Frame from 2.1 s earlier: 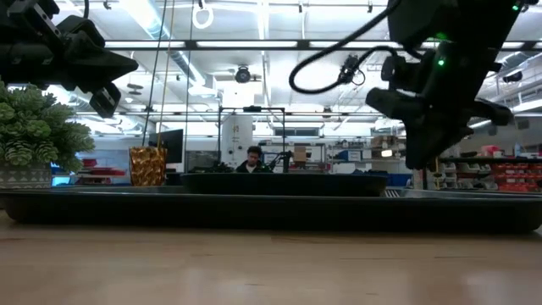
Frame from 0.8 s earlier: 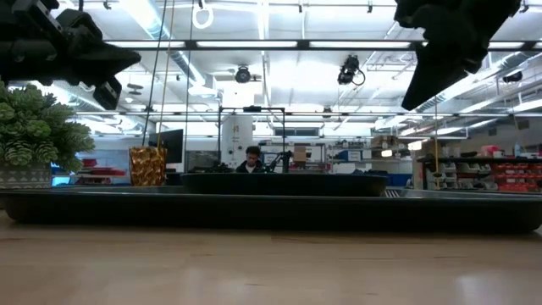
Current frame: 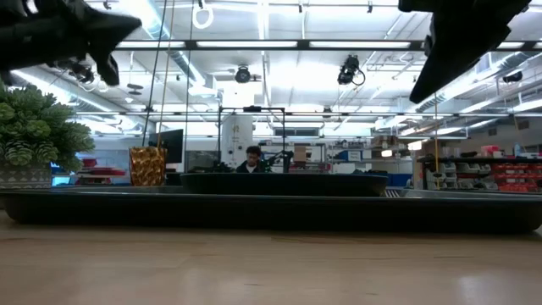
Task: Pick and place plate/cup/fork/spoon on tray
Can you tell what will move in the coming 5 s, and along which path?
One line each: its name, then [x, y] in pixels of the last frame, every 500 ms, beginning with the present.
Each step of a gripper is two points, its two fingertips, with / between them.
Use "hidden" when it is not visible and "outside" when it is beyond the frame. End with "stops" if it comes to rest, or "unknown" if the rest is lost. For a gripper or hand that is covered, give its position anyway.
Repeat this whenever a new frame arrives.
gold textured cup: [148, 168] [148, 168] [148, 168] [149, 168] [150, 168] [154, 168] [153, 168] [151, 168] [159, 162] [178, 134] [182, 138]
robot's left gripper: [142, 22]/[141, 21] outside [151, 54]/[151, 53] [142, 80]/[143, 80] [164, 141]/[174, 140] [174, 143]/[189, 143] [158, 147]/[172, 149] [153, 163]/[165, 166] [169, 167]/[170, 167] [192, 128]/[192, 128] [184, 124]/[184, 123]
robot's right gripper: [414, 99]/[414, 101] [425, 41]/[425, 43] [408, 38]/[408, 39] [393, 57]/[394, 58] [391, 56]/[391, 57] [407, 90]/[408, 91] [409, 94]/[409, 95] [409, 95]/[410, 95] [412, 97]/[413, 97] [404, 90]/[404, 91] [401, 85]/[401, 86]

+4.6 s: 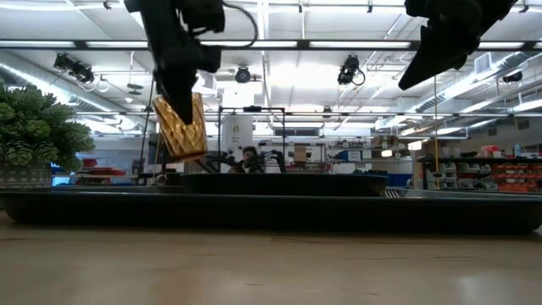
gold textured cup: [182, 127] [182, 140] [182, 155] [183, 161] [193, 159] [200, 160] stops
robot's left gripper: [190, 123]/[190, 122] [185, 132]/[185, 132] [182, 151]/[182, 151] [182, 150]/[182, 152] [221, 135]/[224, 140] [225, 114]/[227, 117] [234, 85]/[237, 82] [256, 68]/[258, 63] [273, 65]/[277, 58] [267, 44]/[271, 40] [187, 27]/[191, 22]
robot's right gripper: [401, 87]/[401, 88] [401, 85]/[401, 86] [404, 86]/[405, 88] [402, 85]/[402, 86] [422, 121]/[422, 121] [417, 113]/[417, 113] [412, 108]/[412, 108] [390, 85]/[390, 85] [380, 70]/[380, 70] [374, 60]/[374, 61] [371, 55]/[371, 56]

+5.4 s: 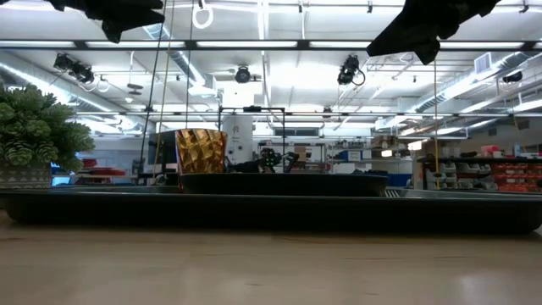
robot's left gripper: [164, 18]/[163, 4] outside outside outside outside outside [189, 6]/outside [188, 9]/outside [202, 22]/[204, 9] [208, 9]/[208, 5] [185, 31]/[185, 31]
robot's right gripper: [369, 52]/[369, 53] [364, 43]/[364, 43] outside outside [400, 22]/[400, 22] [407, 13]/[407, 13] [421, 17]/[421, 18] [436, 24]/[436, 25] [436, 23]/[436, 24] [434, 33]/[434, 33] [439, 31]/[439, 32]

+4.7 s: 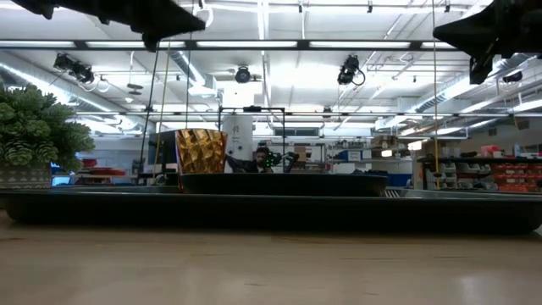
robot's left gripper: [206, 25]/[206, 25] [169, 40]/[169, 40] [160, 61]/[160, 61] [154, 90]/[153, 90] [139, 83]/[139, 83] [137, 80]/[137, 80] [138, 85]/[138, 85] [140, 89]/[140, 88] [145, 75]/[145, 75] [143, 65]/[142, 65] [141, 55]/[141, 54]
robot's right gripper: [434, 33]/[434, 34] [438, 42]/[438, 44] [433, 52]/[433, 53] [430, 57]/[430, 58] [430, 63]/[429, 64] [429, 67]/[428, 68] [427, 89]/[427, 89] [432, 71]/[431, 72] [429, 65]/[428, 66] [429, 70]/[428, 71] [418, 85]/[417, 85]

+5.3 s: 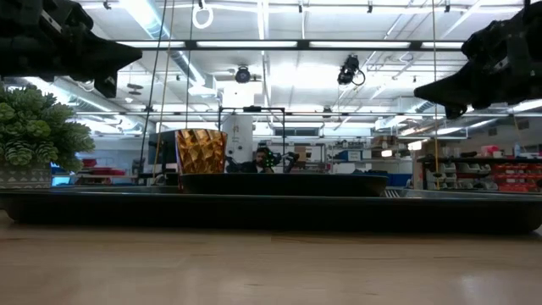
robot's left gripper: [141, 55]/[141, 54] [141, 58]/[141, 57] [142, 50]/[142, 49] [144, 64]/[143, 63] [125, 71]/[123, 70] [100, 36]/[99, 36] [86, 27]/[86, 27] [83, 17]/[82, 16] [78, 6]/[78, 6] [138, 62]/[136, 60] [138, 63]/[136, 60]
robot's right gripper: [416, 92]/[415, 92] [418, 95]/[417, 96] [424, 68]/[423, 69] [423, 72]/[422, 73] stops

